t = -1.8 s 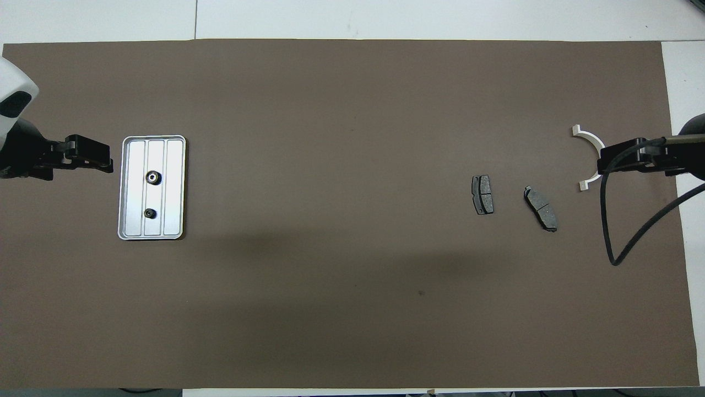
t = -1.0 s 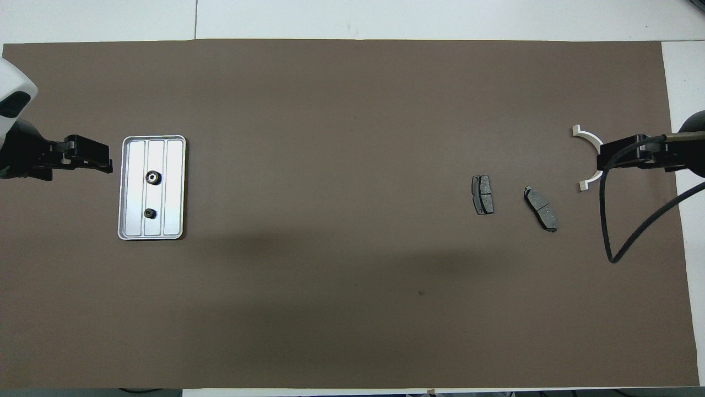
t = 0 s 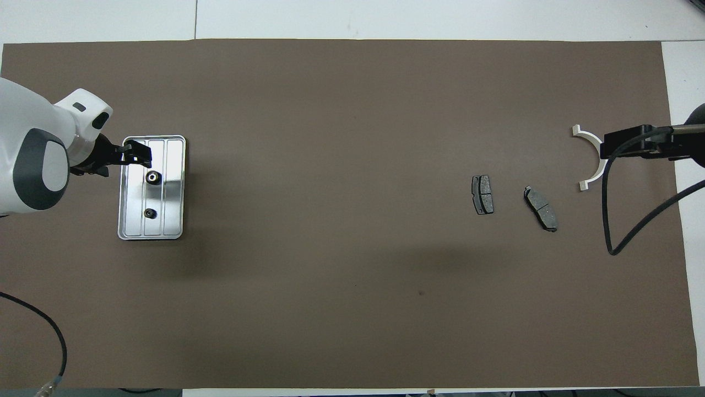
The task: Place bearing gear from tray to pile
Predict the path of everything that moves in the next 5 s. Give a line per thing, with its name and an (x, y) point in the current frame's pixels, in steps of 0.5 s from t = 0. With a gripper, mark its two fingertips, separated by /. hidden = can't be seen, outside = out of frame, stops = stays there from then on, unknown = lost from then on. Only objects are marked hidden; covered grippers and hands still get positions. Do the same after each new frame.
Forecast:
larger black bearing gear: (153, 176) (153, 176) (153, 176) (153, 176) (162, 170) (207, 152) hidden hidden (303, 182) hidden hidden
robot's left gripper: (145, 162)/(105, 171) (161, 176)/(126, 183) (160, 178)/(133, 183) (160, 175)/(133, 181) (159, 175)/(145, 178) (227, 151)/(213, 156) (312, 172)/(299, 178) (311, 177)/(290, 186) (229, 188)/(188, 198) (157, 208)/(120, 212) (153, 212)/(132, 215)
robot's right gripper: (670, 152)/(605, 150) (670, 155)/(605, 154) (612, 167)/(555, 170) (526, 166)/(481, 162) (499, 160)/(458, 158) (500, 158)/(459, 155) (503, 157)/(461, 154) (502, 157)/(461, 154) (459, 167)/(418, 159) (377, 188)/(334, 176) (327, 189)/(290, 177)

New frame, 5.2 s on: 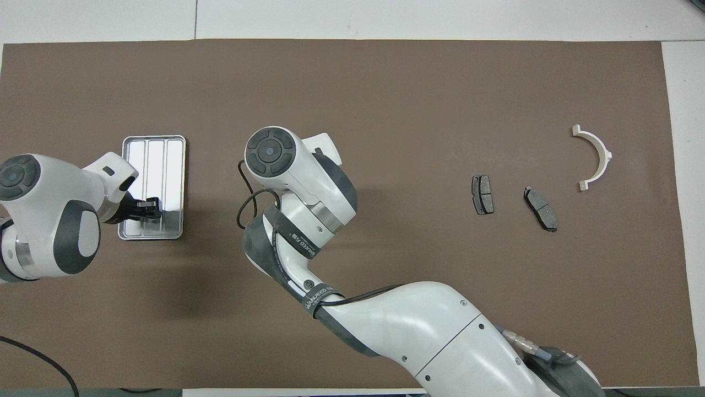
smaller black bearing gear: (150, 213) (149, 212) (142, 203) (139, 199) (141, 194) (268, 167) hidden hidden hidden (304, 179) hidden
robot's left gripper: (156, 212)/(136, 214) (154, 211)/(144, 212) (140, 200)/(130, 202) (142, 200)/(132, 202) (152, 188)/(142, 190) (273, 169)/(263, 174) (308, 175)/(299, 178) (310, 173)/(294, 181) (245, 144)/(207, 164) (118, 158)/(70, 174) (95, 176)/(44, 191)
robot's right gripper: (323, 188)/(286, 176) (321, 190)/(289, 181) (320, 187)/(294, 178) (312, 183)/(299, 179) (377, 150)/(362, 148) (507, 103)/(490, 105) (515, 113)/(501, 116) (508, 120)/(495, 122) (516, 118)/(483, 125) (424, 149)/(381, 143) (334, 185)/(295, 172)

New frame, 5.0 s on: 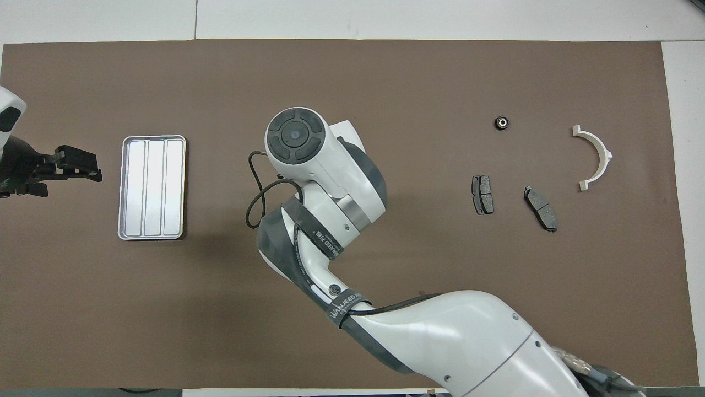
robot's left gripper: (95, 176)/(44, 191) (98, 184)/(46, 197) (106, 184)/(54, 197) (112, 184)/(60, 196) (96, 175)/(40, 187) (85, 176)/(26, 189) stops
robot's right gripper: (332, 185)/(294, 173) (327, 188)/(291, 177) (328, 185)/(295, 176) (319, 181)/(297, 174) (312, 179)/(303, 176) (352, 157)/(343, 155) (444, 112)/(434, 112) (463, 121)/(454, 122) (466, 130)/(456, 131) (476, 128)/(444, 132) (490, 120)/(452, 124)

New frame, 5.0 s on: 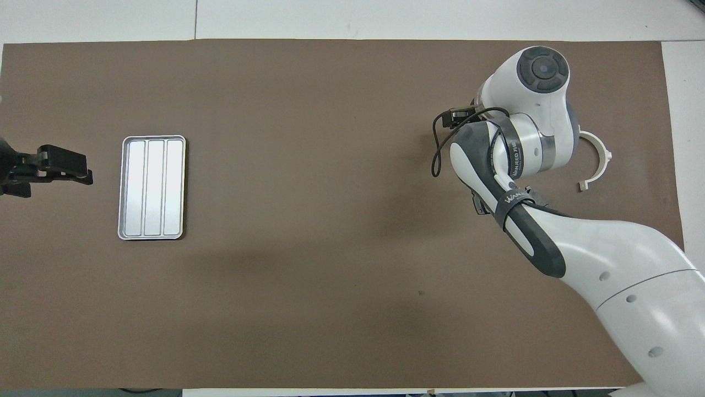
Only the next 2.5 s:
robot's right gripper: (492, 120)/(453, 123) (514, 116)/(473, 119) (575, 133)/(525, 135) (648, 184)/(585, 189) (661, 192)/(595, 196) (666, 190)/(600, 195)

